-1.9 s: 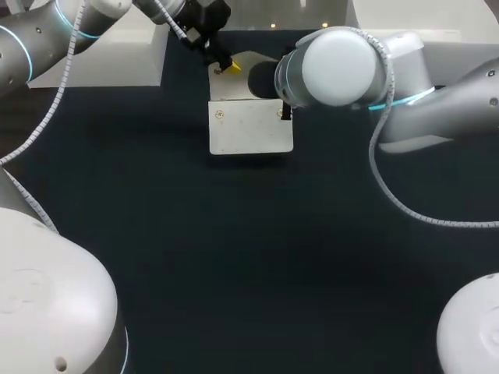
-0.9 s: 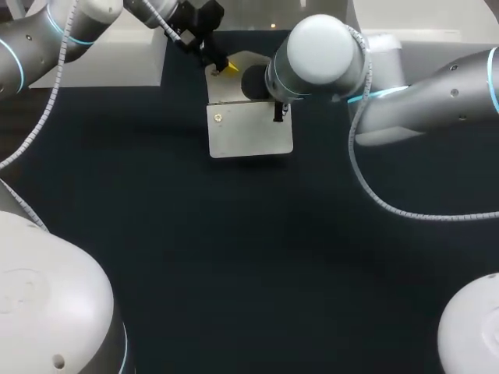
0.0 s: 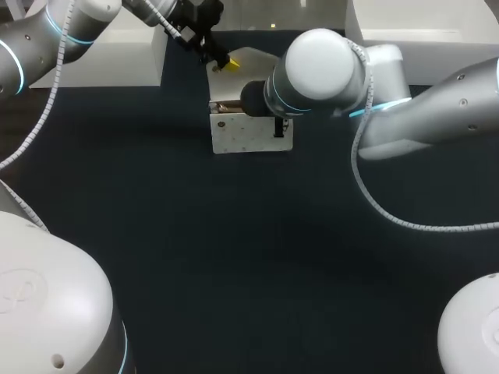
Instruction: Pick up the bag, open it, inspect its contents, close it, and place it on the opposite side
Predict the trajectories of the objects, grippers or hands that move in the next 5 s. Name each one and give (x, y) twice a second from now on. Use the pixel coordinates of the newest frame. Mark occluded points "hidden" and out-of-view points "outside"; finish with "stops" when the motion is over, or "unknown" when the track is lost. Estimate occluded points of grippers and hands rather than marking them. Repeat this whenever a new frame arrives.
robot's right gripper: (272, 106) (274, 98) (273, 109) (273, 110) (272, 113) (271, 114) (271, 113) (271, 112) (271, 111) (273, 90) (280, 95)

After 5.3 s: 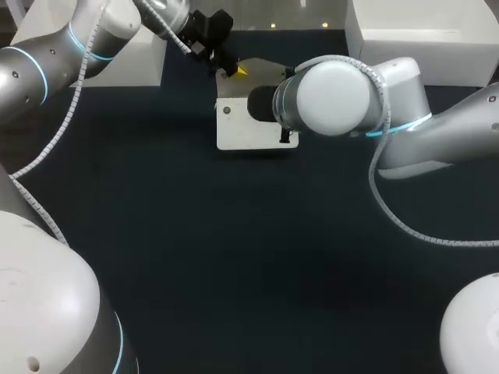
small white handbag: (257, 107) (254, 117) (247, 126) (246, 127) (245, 128) (245, 129) (246, 131) (246, 131) (246, 133) stops
robot's left gripper: (241, 71) (241, 84) (237, 94) (237, 92) (236, 98) (237, 101) (237, 103) (238, 103) (237, 107) (234, 116) (232, 107)
robot's right gripper: (280, 105) (276, 120) (271, 128) (267, 132) (265, 145) (268, 144) stops

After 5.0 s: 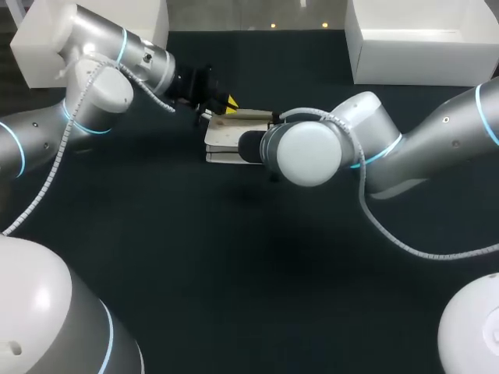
robot's left gripper: (232, 107) (229, 119) (231, 128) (231, 128) (231, 125) (229, 126) (230, 127) (232, 124) (230, 123) (227, 125) (231, 128)

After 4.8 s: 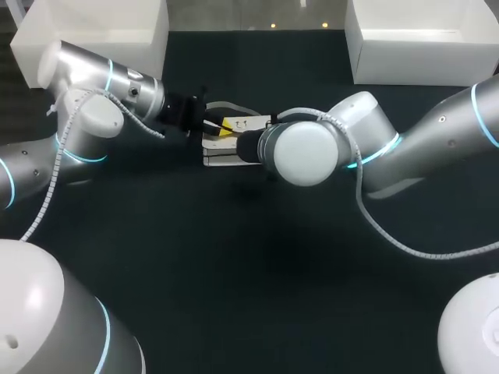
robot's left gripper: (227, 128) (231, 124) (223, 118) (216, 114) (209, 120) (206, 113) (208, 113) (199, 106) (194, 109) (194, 109) (192, 116)
robot's right gripper: (268, 143) (269, 143) (271, 126) (275, 117) (278, 119) (284, 107) (283, 103) (288, 91) (297, 96) (300, 97) (294, 104)

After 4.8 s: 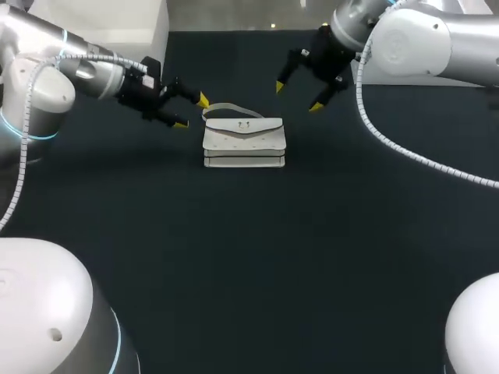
robot's left gripper: (193, 112) (196, 116) (199, 115) (200, 119) (203, 122) (205, 126) (205, 127) (204, 128) (202, 125) (204, 126) (206, 127)
robot's right gripper: (298, 97) (292, 108) (290, 114) (290, 119) (284, 124) (280, 126) stops

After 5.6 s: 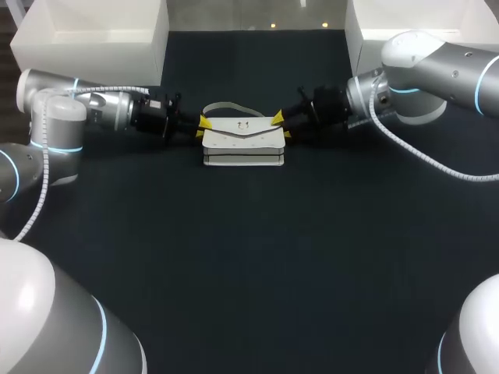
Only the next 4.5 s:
small white handbag: (243, 139) (243, 139) (243, 139) (243, 139) (247, 138) (270, 136) (282, 135) (307, 130) (343, 123) (364, 118)
robot's left gripper: (206, 127) (205, 128) (189, 121) (178, 120) (177, 123) (163, 110) (163, 102) (143, 99) (123, 94) (116, 93)
robot's right gripper: (279, 128) (279, 128) (287, 130) (286, 137) (283, 136) (314, 131) (316, 129) (348, 123) (386, 117) (405, 111)

